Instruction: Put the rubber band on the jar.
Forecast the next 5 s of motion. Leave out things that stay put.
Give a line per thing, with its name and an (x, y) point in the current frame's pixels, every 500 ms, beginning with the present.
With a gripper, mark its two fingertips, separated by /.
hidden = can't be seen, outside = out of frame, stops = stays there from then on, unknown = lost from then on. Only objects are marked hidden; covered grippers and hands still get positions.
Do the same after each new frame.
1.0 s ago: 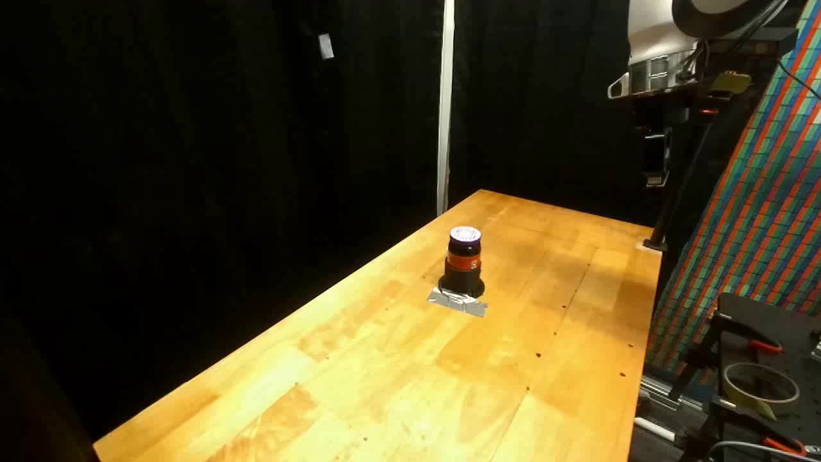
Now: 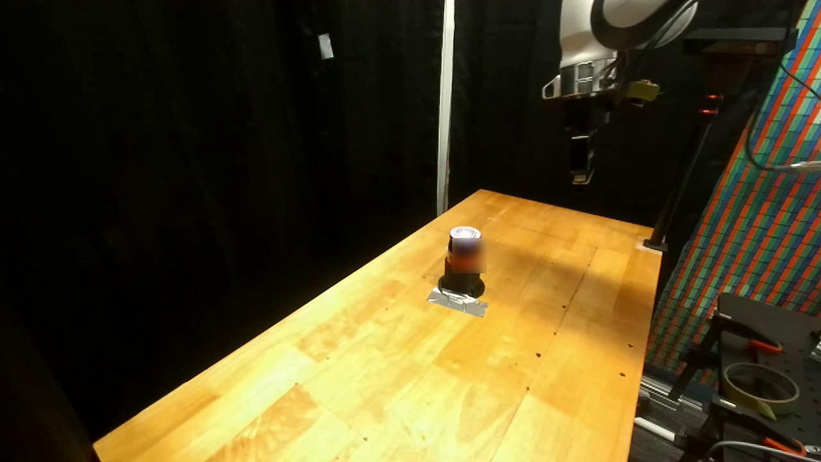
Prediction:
white rubber band: (581, 177) (523, 200) (464, 223) (462, 232) (460, 239) (459, 241) (458, 244) (464, 249) stops
gripper: (586, 182)/(580, 193) (514, 202)/(507, 213) (473, 219)/(462, 231) (465, 233)/(451, 246) (475, 242)/(464, 258) (469, 241)/(458, 261) (466, 242)/(453, 263) (474, 244)/(457, 265) (499, 256)/(481, 277) (520, 255)/(508, 272) (509, 234)/(507, 238)

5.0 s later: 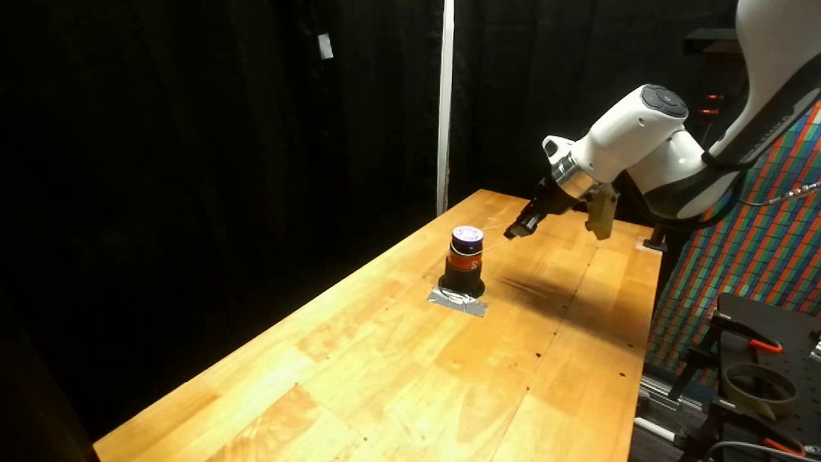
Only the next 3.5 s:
gripper: (509, 234)/(507, 238) (509, 252)/(508, 255) (503, 265)/(502, 269) (479, 242)/(477, 246) (484, 239)/(482, 242) (506, 230)/(494, 243) (537, 164)/(507, 188) (546, 145)/(521, 170)

